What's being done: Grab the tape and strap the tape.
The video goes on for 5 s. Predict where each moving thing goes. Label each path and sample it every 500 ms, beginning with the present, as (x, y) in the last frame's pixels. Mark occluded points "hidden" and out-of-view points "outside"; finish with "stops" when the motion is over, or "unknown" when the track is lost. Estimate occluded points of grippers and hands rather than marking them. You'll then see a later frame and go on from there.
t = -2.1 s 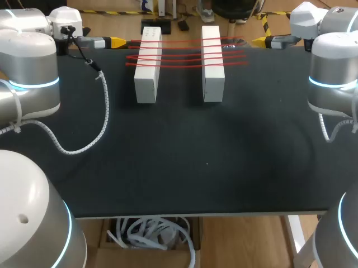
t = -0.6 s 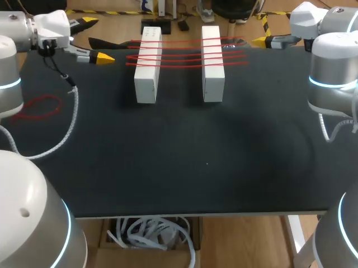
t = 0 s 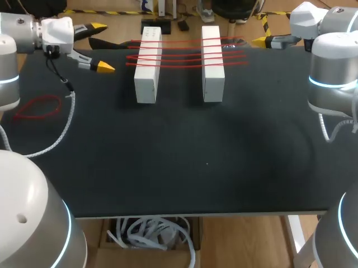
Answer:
red zip tie: (187, 66) (187, 66) (187, 66) (187, 66) (187, 66) (187, 66) (187, 66) (187, 60) (188, 53) (187, 39) (188, 41)
robot's left gripper: (110, 47) (114, 54) (117, 60) (120, 62) (123, 62) (125, 62) (125, 63) (127, 58) (127, 45) (122, 37) (120, 35)

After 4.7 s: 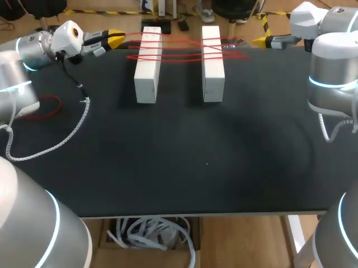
red zip tie: (186, 41) (189, 41) (199, 36) (210, 30) (212, 28) (216, 24) (214, 25) (215, 27) (213, 29) (210, 34) (209, 36)
robot's left gripper: (121, 36) (120, 35) (131, 29) (134, 28) (134, 24) (135, 21) stops
robot's right gripper: (271, 29) (271, 29) (271, 29) (271, 29) (271, 29) (271, 29) (271, 29) (266, 37) (257, 57) (246, 77) (233, 81)

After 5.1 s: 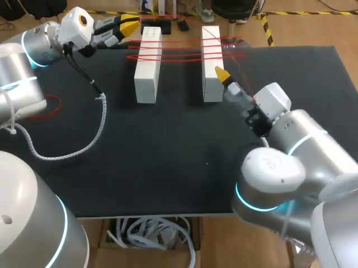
red zip tie: (209, 37) (206, 40) (208, 35) (210, 30) (210, 28) stops
robot's right gripper: (230, 84) (225, 87) (227, 95) (230, 86) (225, 68) (223, 66) (230, 61) (235, 50) (244, 40) (251, 32) (256, 28)

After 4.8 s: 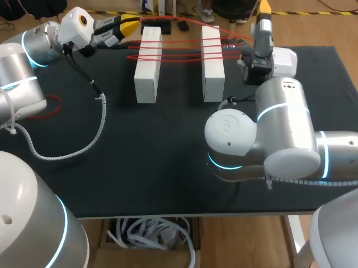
red zip tie: (211, 27) (213, 26) (214, 25) (214, 25) (213, 26) (214, 25) (215, 24) (215, 25) (215, 27) (214, 27) (215, 36)
robot's left gripper: (134, 21) (134, 21) (134, 21) (134, 21) (134, 21) (134, 21) (134, 21) (135, 21) (133, 19) (133, 16) (145, 13)

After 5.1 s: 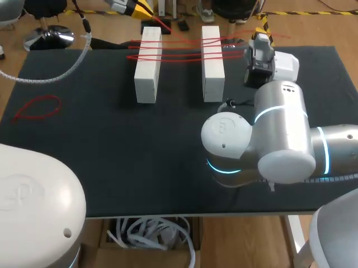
red zip tie: (215, 38) (216, 39) (216, 41) (218, 43) (218, 43) (222, 43) (227, 41) (231, 40) (232, 36) (227, 35) (226, 34)
robot's left gripper: (148, 12) (149, 13) (164, 6) (173, 7) (171, 9) stops
robot's right gripper: (258, 34) (258, 34) (258, 34) (258, 34) (258, 34) (258, 34) (261, 26) (263, 24) (262, 12) (259, 9) (255, 6)

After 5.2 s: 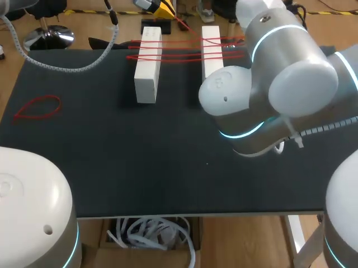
red zip tie: (227, 33) (225, 31) (223, 28) (218, 26) (214, 25) (210, 25) (210, 23) (210, 23) (208, 23) (206, 23) (204, 23)
robot's right gripper: (254, 5) (247, 5) (248, 3) outside (226, 7) (220, 6) (217, 1) (214, 2) (210, 4) (206, 5) (201, 5)

